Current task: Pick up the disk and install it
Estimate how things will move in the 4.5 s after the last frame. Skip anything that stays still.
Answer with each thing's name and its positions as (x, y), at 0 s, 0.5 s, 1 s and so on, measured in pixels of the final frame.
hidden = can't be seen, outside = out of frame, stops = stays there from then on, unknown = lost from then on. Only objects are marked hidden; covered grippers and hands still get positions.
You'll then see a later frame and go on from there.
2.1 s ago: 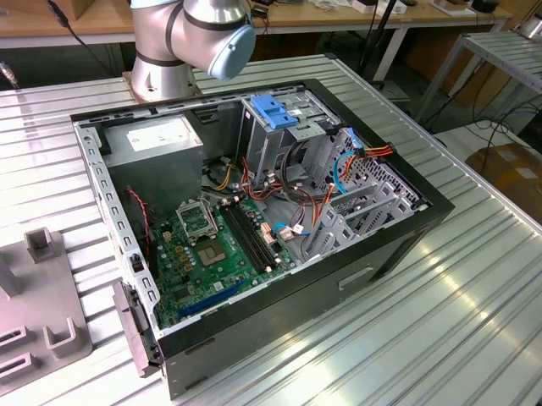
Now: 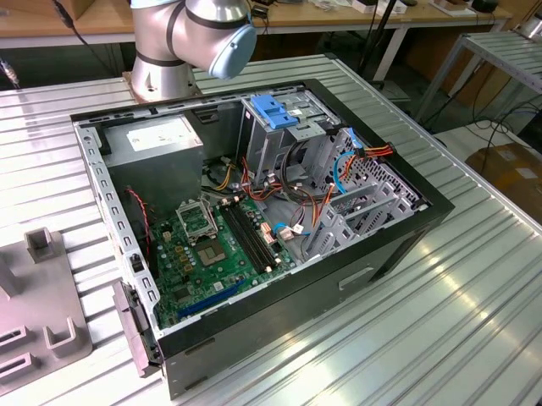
hard disk in blue caddy: hidden hidden hidden hidden (3, 85) (5, 78) (8, 69) (11, 63) (14, 58) (21, 54)

